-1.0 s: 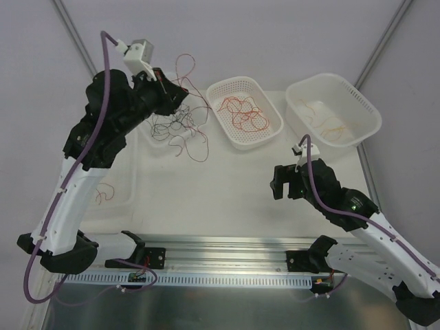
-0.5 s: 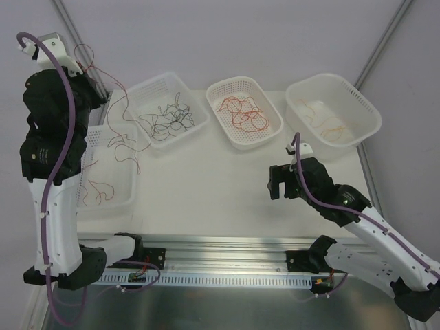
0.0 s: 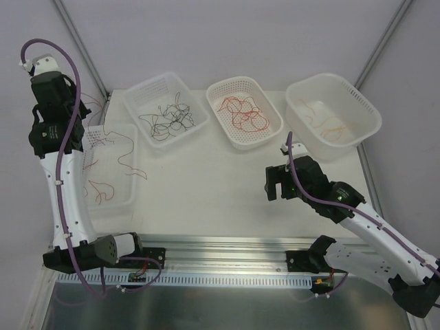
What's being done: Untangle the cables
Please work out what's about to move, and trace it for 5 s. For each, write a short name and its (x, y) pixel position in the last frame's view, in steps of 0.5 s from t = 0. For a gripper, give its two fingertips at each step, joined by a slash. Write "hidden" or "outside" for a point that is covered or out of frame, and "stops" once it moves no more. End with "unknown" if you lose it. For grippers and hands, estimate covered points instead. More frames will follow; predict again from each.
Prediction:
long thin red cable: (112, 140) (112, 164) (107, 168) (107, 168) (107, 168) (107, 168) (107, 168) (107, 168) (108, 162) (107, 160) (105, 164)
robot's left gripper: (73, 105)/(74, 105) (73, 160)/(93, 145) (108, 167)/(129, 151) (151, 190)/(170, 176) (146, 195)/(159, 183) (146, 191)/(154, 183) (146, 190)/(151, 184) (150, 189)/(151, 188) (152, 148)/(153, 148) (108, 157)/(109, 156) (94, 170)/(114, 152)
robot's right gripper: (266, 187)/(291, 181) (266, 187)/(290, 181) (262, 190)/(285, 183) (261, 195)/(283, 188) (263, 198)/(286, 190) (263, 201)/(285, 192) (263, 201)/(285, 192) (263, 201)/(285, 192) (264, 202)/(285, 193) (266, 201)/(288, 191) (277, 194)/(301, 185)

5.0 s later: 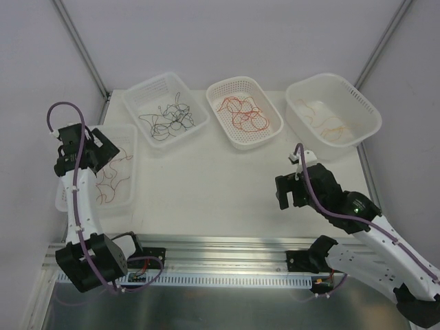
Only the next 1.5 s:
robot's left gripper: (94, 170)/(114, 152) (108, 163)/(136, 156) (88, 203)/(118, 199) (86, 208)/(115, 199)
robot's right gripper: (278, 194)/(303, 185) (314, 185)/(344, 182) (343, 195)/(373, 198) (353, 202)/(382, 206)

